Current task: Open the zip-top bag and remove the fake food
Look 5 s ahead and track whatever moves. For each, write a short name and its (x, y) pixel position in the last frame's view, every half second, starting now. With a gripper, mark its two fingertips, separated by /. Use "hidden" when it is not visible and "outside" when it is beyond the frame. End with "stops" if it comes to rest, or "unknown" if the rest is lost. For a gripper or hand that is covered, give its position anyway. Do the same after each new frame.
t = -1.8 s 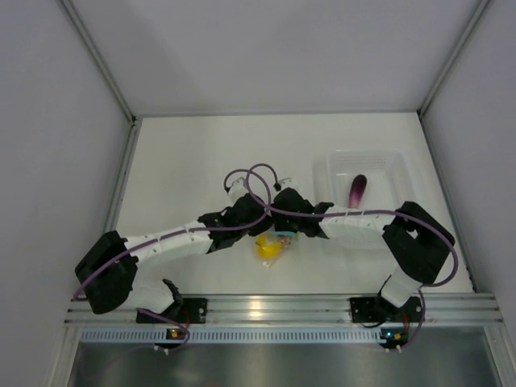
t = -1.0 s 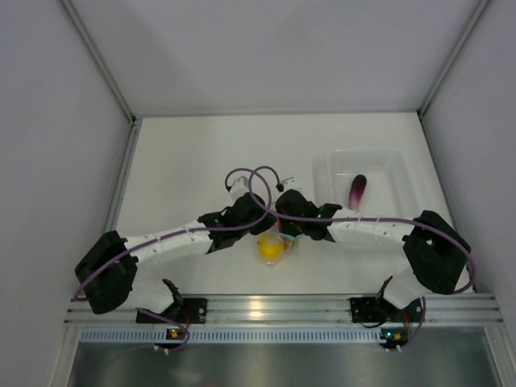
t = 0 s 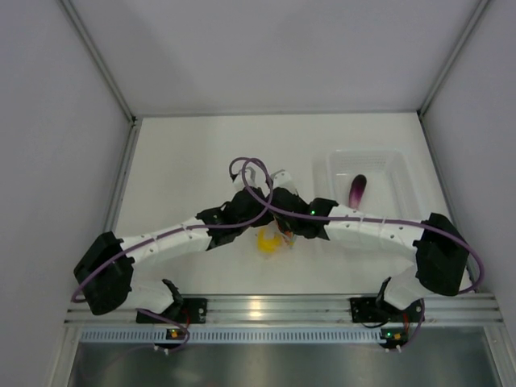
clear zip-top bag: (274, 236) (280, 236) (283, 238) (283, 241) (283, 244) (283, 247) (283, 248) (285, 244) (289, 236) (283, 227) (280, 225)
toy watermelon slice: (285, 231) (287, 231) (286, 230) (277, 234) (274, 240) (275, 241) (276, 241) (280, 236) (287, 223) (301, 216) (342, 197)
round yellow toy fruit: (269, 240) (277, 241) (282, 244) (288, 245) (291, 248) (292, 251) (291, 251) (291, 247) (290, 239) (286, 235) (283, 236)
robot's left gripper: (273, 211)/(274, 211) (271, 210)/(272, 210) (270, 213)/(270, 213) (266, 217)/(267, 217) (266, 220)/(267, 220) (264, 226)/(265, 226) (263, 225)/(264, 225) (268, 220)/(269, 220) (275, 218)/(276, 218) (270, 214)/(271, 214) (264, 216)/(264, 216)
robot's right gripper: (284, 219)/(292, 215) (291, 219)/(299, 214) (286, 221)/(294, 215) (277, 223)/(285, 219) (273, 231)/(283, 226) (272, 240)/(289, 234) (273, 241)/(285, 237) (279, 232)/(291, 226) (286, 219)/(299, 213) (299, 214)/(313, 208) (348, 182)/(363, 183)

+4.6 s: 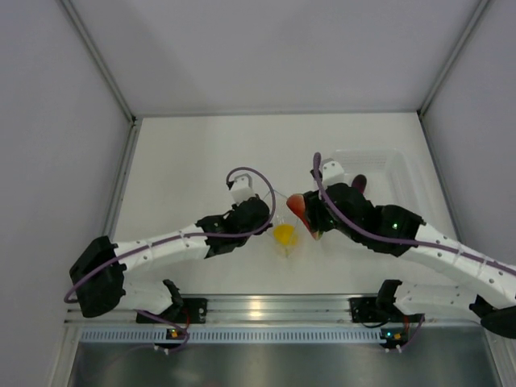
clear zip-top bag: (282, 225) (279, 224) (279, 225) (280, 226) (282, 227) (284, 227) (286, 228) (285, 233) (278, 242) (275, 244) (284, 241)
toy watermelon slice: (304, 215) (352, 192) (372, 192) (373, 205) stops
round yellow toy fruit: (285, 235) (282, 236) (282, 237) (282, 238) (284, 239) (287, 238) (289, 239) (288, 241) (275, 246) (270, 245) (281, 243)
robot's left gripper: (267, 215)/(268, 215) (264, 216)/(264, 216) (265, 218)/(266, 218) (269, 216)/(270, 216) (273, 214)/(274, 214) (273, 217)/(274, 217) (265, 223)/(266, 223) (276, 220)/(277, 220) (273, 219)/(274, 218) (281, 224)/(281, 224) (291, 218)/(292, 218)
robot's right gripper: (306, 212)/(320, 206) (354, 179)/(368, 181) (373, 186)/(386, 191) (365, 184)/(388, 194) (312, 194)/(322, 193) (277, 221)/(287, 218) (274, 223)/(284, 221) (281, 222)/(289, 220) (282, 245)/(293, 242) (277, 241)/(290, 237) (289, 238)/(303, 236)

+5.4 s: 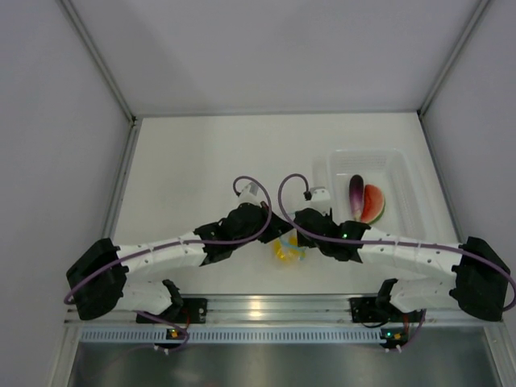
clear zip-top bag: (289, 241) (285, 253) (279, 255) (274, 250) (271, 244) (271, 242) (270, 239) (270, 236) (265, 228) (264, 226) (264, 223)
round yellow toy fruit: (287, 248) (283, 257) (280, 255) (278, 249) (275, 242) (273, 238) (271, 231) (272, 228) (272, 225) (312, 202) (358, 185)
robot's left gripper: (291, 226)/(292, 226) (280, 237)/(280, 237) (274, 236)/(275, 236) (269, 238)/(270, 238) (267, 238)/(267, 238) (263, 237)/(263, 237) (263, 239)/(264, 239) (264, 234)/(264, 234) (258, 230)/(258, 230) stops
robot's right gripper: (301, 233)/(316, 230) (281, 244)/(297, 238) (275, 260)/(292, 252) (272, 255)/(294, 246) (272, 245)/(295, 232) (266, 243)/(288, 228) (264, 233)/(283, 221) (265, 231)/(285, 218) (259, 244)/(275, 227) (287, 204)/(309, 193) (360, 175)/(385, 180)

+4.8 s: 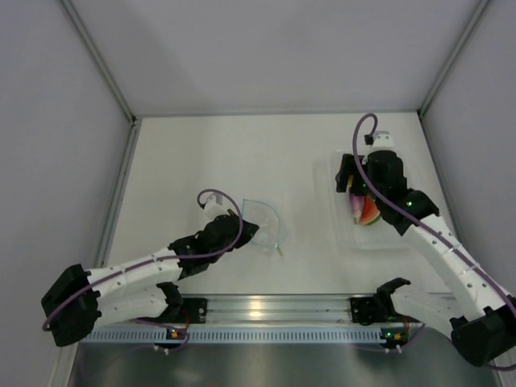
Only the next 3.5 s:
clear zip-top bag: (265, 226) (263, 220) (249, 207) (221, 191) (218, 186) (222, 180) (221, 177) (221, 176)
round yellow toy fruit: (353, 180) (364, 190) (360, 209) (360, 231) (356, 231) stops
robot's left gripper: (256, 227)/(257, 227) (255, 222)/(255, 222) (246, 215)/(246, 215) (211, 191)/(211, 191) (207, 175)/(207, 175) (206, 167)/(230, 164) (187, 155)/(217, 144) (145, 188)/(178, 179)
robot's right gripper: (339, 177)/(364, 177) (359, 192)/(384, 197) (358, 194)/(386, 201) (356, 185)/(386, 192) (355, 191)/(385, 195) (354, 194)/(383, 197) (370, 187)/(403, 188) (386, 196)/(423, 196)

